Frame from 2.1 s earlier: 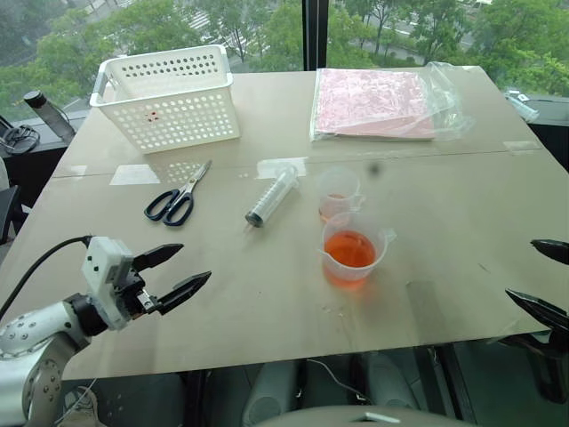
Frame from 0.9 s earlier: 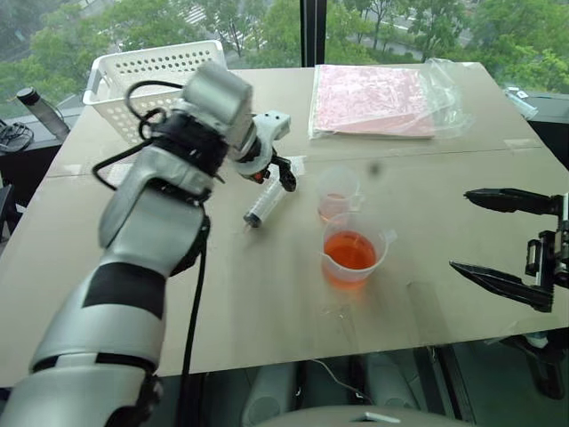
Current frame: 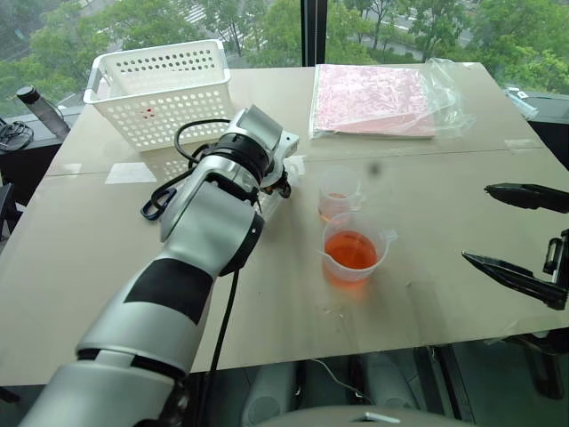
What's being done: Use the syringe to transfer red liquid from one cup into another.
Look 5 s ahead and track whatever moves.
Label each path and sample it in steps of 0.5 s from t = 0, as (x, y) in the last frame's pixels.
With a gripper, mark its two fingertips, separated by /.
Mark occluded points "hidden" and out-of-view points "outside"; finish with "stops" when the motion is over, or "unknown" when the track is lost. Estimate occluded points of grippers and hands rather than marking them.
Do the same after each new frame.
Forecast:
clear plastic syringe: (271, 197) (302, 195) (341, 191) (360, 208) (366, 231) stops
left gripper: (268, 189)/(287, 197) (301, 184)/(319, 199) (342, 178)/(359, 202) (363, 194)/(376, 224) (371, 219)/(379, 246) (371, 219)/(379, 245) (371, 219)/(379, 244) (370, 219)/(378, 244) (371, 218)/(380, 243) (371, 218)/(380, 243) (369, 220)/(377, 247)
right gripper: (485, 189)/(461, 253) (488, 182)/(458, 240) (493, 171)/(455, 222) (483, 175)/(443, 226) (450, 180)/(414, 233) (429, 188)/(402, 228) (407, 197)/(390, 224) (392, 206)/(387, 217) (391, 205)/(378, 227) (390, 208)/(374, 236) (381, 213)/(370, 244)

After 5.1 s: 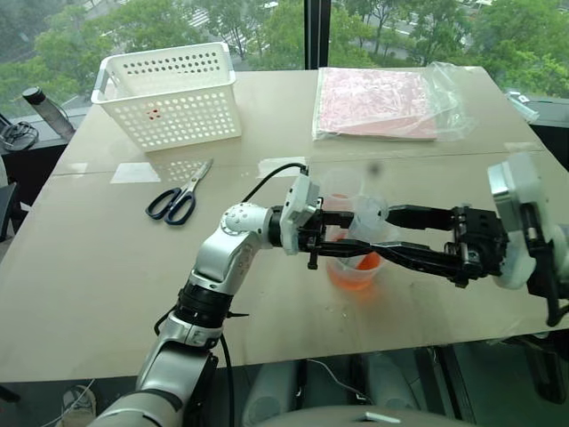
clear plastic syringe: (364, 231) (360, 232) (359, 230) (362, 228) (365, 227) (371, 204) (371, 136) (361, 103) (356, 137) (352, 159) (349, 163)
left gripper: (369, 221)/(377, 247) (366, 223)/(374, 249) (364, 222)/(373, 248) (364, 221)/(372, 247) (366, 221)/(374, 248) (372, 200)/(384, 225) (374, 133)/(390, 151) (365, 97)/(381, 112) (360, 131)/(373, 146) (357, 152)/(368, 170) (354, 158)/(366, 174)
right gripper: (379, 213)/(369, 246) (370, 212)/(366, 224) (366, 208)/(363, 216) (370, 202)/(367, 210) (383, 188)/(375, 210) (414, 187)/(394, 232) (440, 187)/(410, 237) (429, 149)/(395, 196) (398, 125)/(368, 166) (368, 112)/(346, 147) (357, 122)/(347, 139)

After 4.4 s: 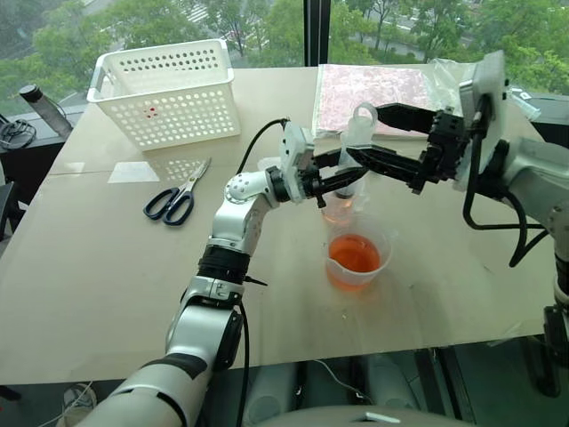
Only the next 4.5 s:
clear plastic syringe: (353, 158) (350, 162) (348, 166) (353, 166) (352, 166) (321, 168) (285, 171) (258, 182) (266, 198) (272, 198)
left gripper: (357, 151)/(369, 169) (354, 157)/(366, 173) (353, 160)/(366, 176) (358, 157)/(371, 172) (357, 157)/(369, 173) (327, 157)/(339, 170) (290, 160)/(303, 169) (263, 168)/(277, 176) (263, 167)/(282, 175) (246, 180)/(268, 198)
right gripper: (370, 110)/(346, 149) (359, 120)/(347, 141) (351, 129)/(348, 136) (352, 135)/(349, 142) (352, 136)/(349, 143) (389, 162)/(380, 180) (437, 197)/(421, 229) (476, 225)/(455, 268) (474, 223)/(452, 272) (492, 228)/(470, 275)

